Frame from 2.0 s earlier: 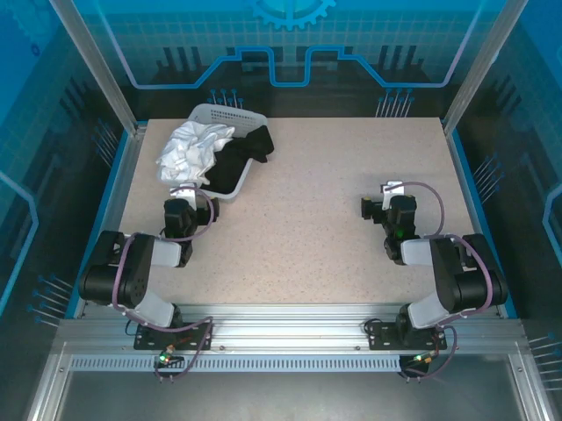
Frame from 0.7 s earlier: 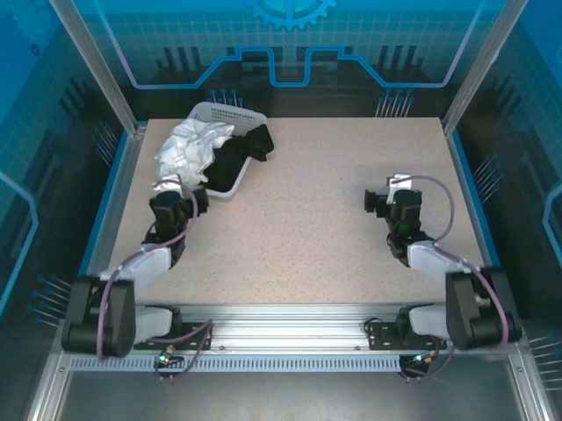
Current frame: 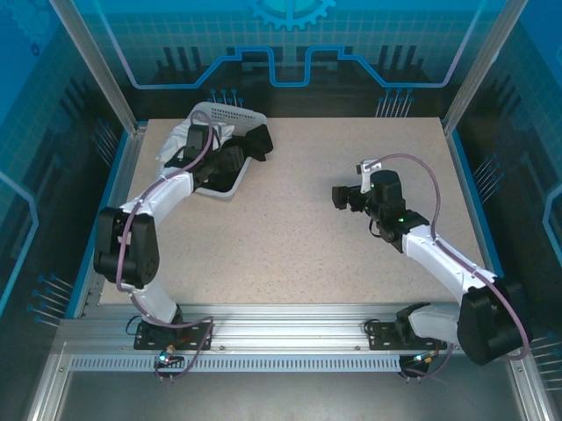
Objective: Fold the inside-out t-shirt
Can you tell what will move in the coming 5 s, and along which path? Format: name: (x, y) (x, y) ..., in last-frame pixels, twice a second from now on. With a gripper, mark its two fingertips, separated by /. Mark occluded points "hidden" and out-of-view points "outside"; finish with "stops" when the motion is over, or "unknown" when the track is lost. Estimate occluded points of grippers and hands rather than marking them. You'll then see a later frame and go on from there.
black t-shirt: (234, 156) (233, 158) (265, 175) (306, 196) (315, 204) (315, 204) (315, 204) (315, 204) (307, 193) (288, 164) (291, 180)
grey plastic basket: (215, 149) (215, 149) (214, 149) (214, 148) (213, 148) (202, 147) (158, 141) stops
white garment: (189, 151) (187, 154) (193, 157) (200, 161) (202, 161) (191, 158) (153, 149) (153, 149) (153, 149) hidden (153, 149)
robot's left gripper: (213, 159)/(236, 156) (232, 155)/(233, 155) (225, 21)/(226, 21) (317, 67)/(332, 71) (237, 138)/(261, 139) (233, 156)/(243, 158) (187, 140)/(203, 142) (252, 185)/(266, 185) (255, 169)/(255, 169) (167, 84)/(167, 84) (210, 115)/(219, 111)
robot's right gripper: (338, 188)/(369, 183) (336, 192)/(366, 187) (335, 187)/(365, 183) (368, 177)/(403, 178) (326, 198)/(356, 191) (323, 196)/(353, 190) (340, 204)/(366, 202) (353, 201)/(369, 202) (371, 168)/(372, 168) (426, 99)/(426, 99) (391, 117)/(391, 117)

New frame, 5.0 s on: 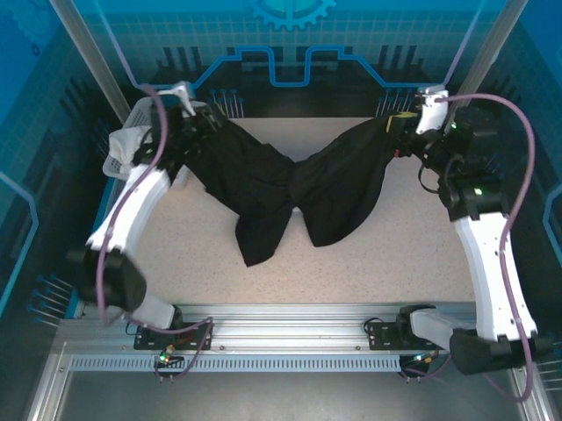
black t-shirt: (291, 180) (317, 202) (317, 202) (314, 182) (311, 163) (302, 151) (294, 189) (280, 201) stops
robot's left gripper: (209, 114)/(218, 110) (259, 203)/(278, 203) (299, 246)/(311, 253) (234, 172)/(234, 172) (200, 139)/(200, 139) (228, 68)/(229, 67) (184, 127)/(198, 117) (189, 197)/(206, 186) (216, 251)/(234, 243) (226, 246)/(237, 241) (234, 240)/(234, 240)
robot's right gripper: (392, 117)/(392, 117) (368, 151)/(368, 151) (377, 152)/(377, 152) (382, 137)/(382, 137) (373, 127)/(374, 127) (405, 63)/(405, 63) (269, 152)/(269, 152) (265, 225)/(276, 219) (350, 228)/(366, 231) (357, 236)/(374, 239) (364, 230)/(364, 230)

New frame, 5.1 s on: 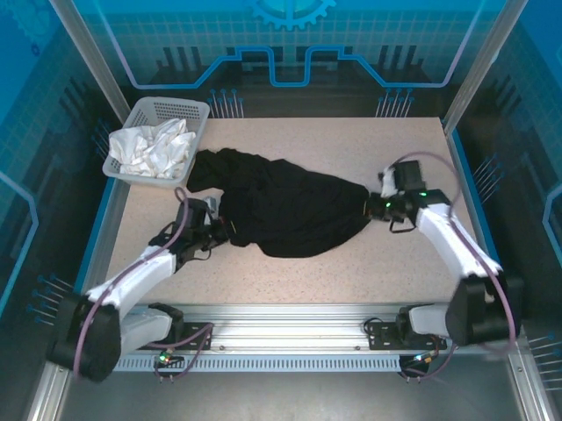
black t-shirt: (277, 202) (301, 175) (295, 180) (286, 130) (290, 175) (294, 185) stops
robot's left gripper: (232, 229)/(232, 229) (181, 128)/(181, 128) (201, 98)/(201, 98) (166, 53)/(166, 52) (223, 239)/(227, 238) (274, 231)/(292, 241) (308, 237)/(320, 250) (303, 232)/(308, 236) (306, 223)/(306, 223) (298, 209)/(299, 209) (299, 203)/(300, 203)
robot's right gripper: (367, 210)/(368, 210) (445, 110)/(446, 110) (417, 80)/(417, 80) (440, 31)/(441, 31) (376, 182)/(377, 182) (364, 193)/(365, 193) (368, 188)/(368, 188) (370, 189)/(370, 189) (363, 191)/(375, 193) (292, 248)/(306, 226) (280, 243)/(291, 226)

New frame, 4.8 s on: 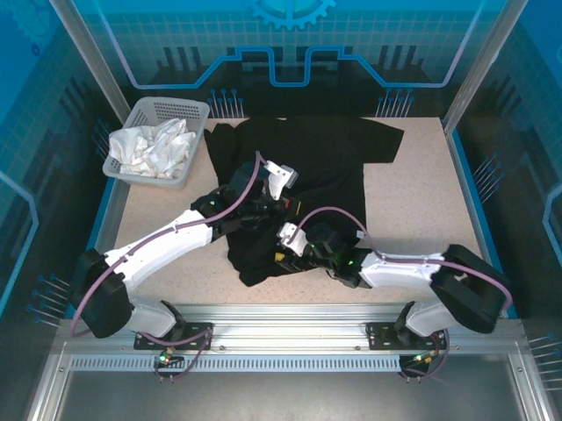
black t-shirt: (294, 186) (294, 188) (294, 190) (292, 190) (291, 183) (298, 184) (294, 192) (284, 201) (287, 204) (289, 206) (293, 203)
robot's left gripper: (298, 205)/(299, 205) (299, 196)/(299, 196) (309, 178)/(309, 179) (308, 163)/(308, 163) (244, 109)/(244, 109) (229, 139)/(229, 139) (204, 146)/(205, 146) (212, 160)/(212, 160) (216, 200)/(216, 200) (240, 192)/(261, 192) (249, 178)/(249, 178)
robot's right gripper: (279, 253)/(290, 232) (291, 222)/(304, 208) (279, 200)/(295, 187) (281, 197)/(304, 182) (295, 204)/(295, 204) (285, 195)/(285, 194) (284, 194)/(284, 194) (289, 189)/(289, 189) (286, 164)/(286, 164) (282, 171)/(282, 171) (290, 168)/(290, 167)

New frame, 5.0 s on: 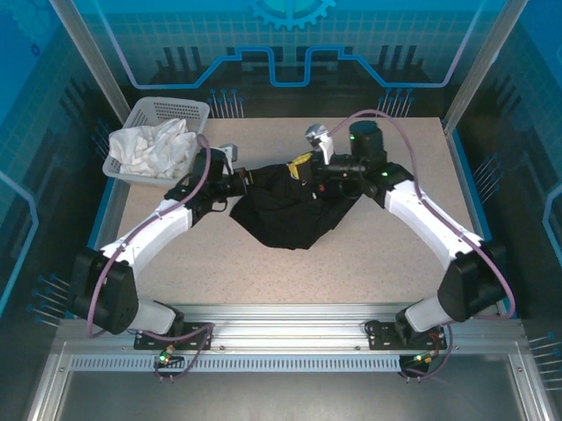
black t-shirt: (293, 203) (285, 206) (284, 210) (283, 212) (284, 212) (306, 216) (313, 218) (313, 218) (308, 218) (302, 220) (304, 226)
robot's left gripper: (248, 178)/(248, 178) (239, 184)/(239, 184) (218, 205)/(221, 203) (249, 212)/(262, 213) (272, 203)/(272, 203) (248, 145)/(248, 145) (282, 210)/(292, 212) (284, 214)/(287, 215) (248, 173)/(248, 173) (236, 208)/(244, 205) (247, 214)/(264, 214)
robot's right gripper: (290, 167)/(291, 167) (296, 151)/(296, 151) (309, 172)/(310, 172) (310, 193)/(310, 192) (312, 192)/(312, 192) (331, 164)/(331, 164) (325, 164)/(325, 164) (325, 167)/(325, 166) (338, 144)/(339, 144) (308, 201)/(308, 201) (303, 261)/(303, 261)

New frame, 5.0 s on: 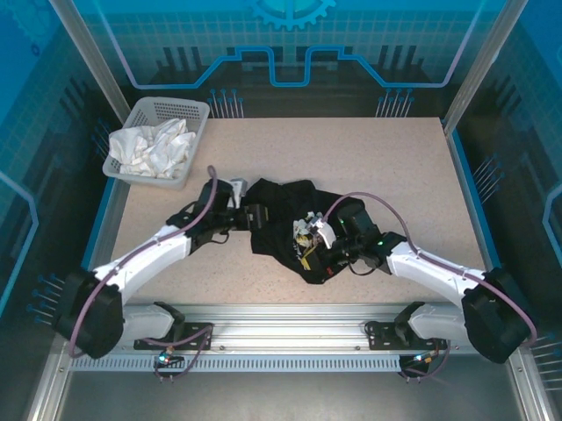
black t-shirt: (304, 226) (304, 226) (304, 226) (316, 193) (319, 217) (319, 226) (320, 223) (311, 194) (298, 170) (302, 201) (302, 202)
robot's left gripper: (246, 214)/(263, 214) (271, 217)/(285, 221) (280, 216)/(281, 216) (280, 140)/(280, 140) (282, 154)/(283, 154) (280, 172)/(281, 172) (278, 169)/(278, 169) (220, 111)/(221, 111) (236, 168)/(237, 168) (248, 193)/(248, 193) (249, 191)/(249, 191)
robot's right gripper: (303, 261)/(303, 261) (308, 255)/(308, 255) (314, 243)/(314, 243) (364, 136)/(364, 136) (325, 142)/(336, 138) (315, 210)/(330, 205) (315, 206)/(320, 205) (346, 113)/(347, 113) (333, 182)/(334, 182) (307, 229)/(316, 218) (281, 242)/(291, 221)

